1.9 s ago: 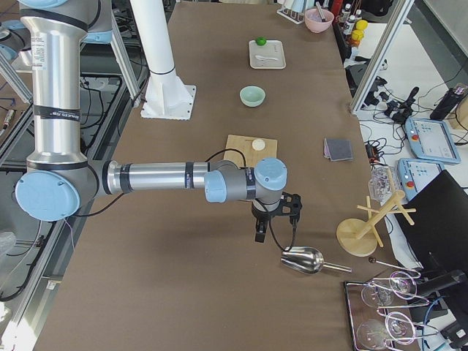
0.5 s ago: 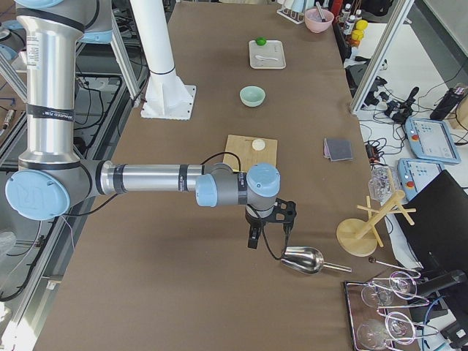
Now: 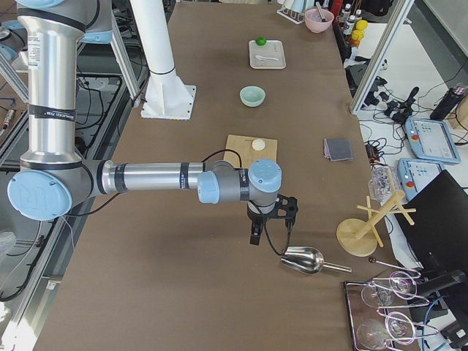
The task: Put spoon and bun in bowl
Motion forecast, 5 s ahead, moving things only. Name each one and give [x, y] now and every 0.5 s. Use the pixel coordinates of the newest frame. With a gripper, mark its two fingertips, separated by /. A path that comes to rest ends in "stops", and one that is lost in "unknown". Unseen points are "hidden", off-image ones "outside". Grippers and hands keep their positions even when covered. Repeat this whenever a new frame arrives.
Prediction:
robot's left gripper: outside/[269, 3] outside/[267, 4] outside/[267, 4] outside/[267, 4] outside/[267, 4] outside/[267, 4] outside/[269, 3] [279, 1]/[277, 7] [279, 22]/[277, 28] [280, 36]/[278, 42] [275, 46]/[275, 54]
robot's right gripper: [259, 216]/[255, 240] [260, 215]/[257, 239] [259, 216]/[256, 240] [259, 216]/[255, 240] [260, 215]/[256, 240] [260, 215]/[256, 239] [263, 212]/[260, 236] [275, 196]/[275, 220] [279, 184]/[281, 207] [280, 180]/[281, 202] [280, 172]/[280, 193]

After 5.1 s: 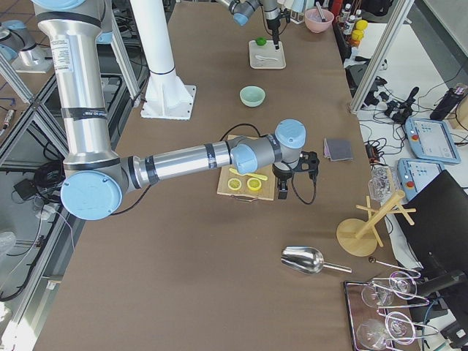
white spoon: [266, 58] [266, 58] [266, 58] [266, 58] [266, 58] [267, 58] [271, 57] [275, 57] [278, 58] [278, 59] [276, 61]
robot's left gripper: [275, 47]/[274, 55] [271, 52]/[270, 60] [270, 54]/[269, 61] [269, 57]/[269, 62] [270, 58]/[269, 62] [270, 60]/[270, 61] [274, 57]/[274, 58] [279, 58]/[279, 60] [281, 60]/[281, 61] stops
robot's right gripper: [280, 171]/[280, 192] [280, 166]/[280, 187] [280, 164]/[281, 185] [280, 163]/[281, 184] [280, 164]/[281, 184] [280, 164]/[281, 185] [282, 158]/[282, 178] [278, 147]/[277, 166] [265, 135]/[264, 151] [257, 132]/[257, 147] [257, 138]/[257, 149]

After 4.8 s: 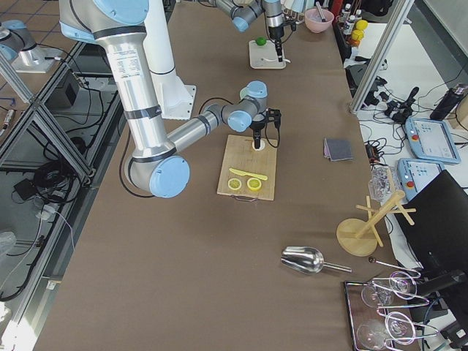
white spoon: [277, 60] [275, 63] [272, 68] hidden hidden hidden hidden [259, 97] [259, 97] [259, 97] hidden
round white bun: [258, 145] [259, 145] [264, 138] [266, 132] [267, 126] [268, 119] [266, 103] [263, 93] [260, 91] [256, 88] hidden
robot's left gripper: [280, 62]/[280, 63] [278, 64]/[279, 65] [275, 70]/[275, 71] [265, 84]/[265, 85] [259, 90]/[259, 92] [261, 88]/[261, 92] [277, 64]/[278, 71] [291, 31]/[288, 40] [292, 22]/[289, 32] stops
robot's right gripper: [257, 135]/[257, 148] [258, 142]/[258, 147] [263, 136]/[263, 139] [265, 128]/[265, 129] [267, 122]/[267, 124] [268, 118]/[268, 119] [269, 102]/[268, 104] [260, 88]/[260, 90] [255, 87]/[255, 88] [254, 83]/[254, 89] [257, 79]/[256, 93]

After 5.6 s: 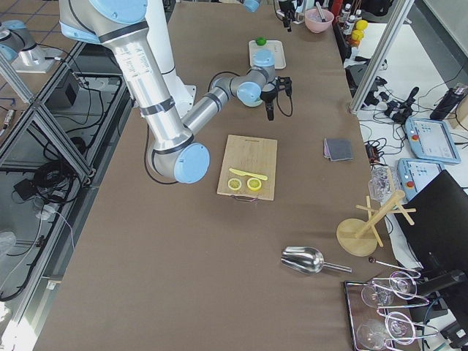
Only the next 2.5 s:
robot's left gripper: [292, 23]/[289, 33] [289, 20]/[286, 28] [282, 6]/[279, 14] outside/[268, 4] outside outside
robot's right gripper: [273, 114]/[276, 129] [287, 146]/[290, 163] [278, 181]/[279, 203] [256, 211]/[252, 236] [248, 221]/[243, 247] [248, 219]/[244, 245]

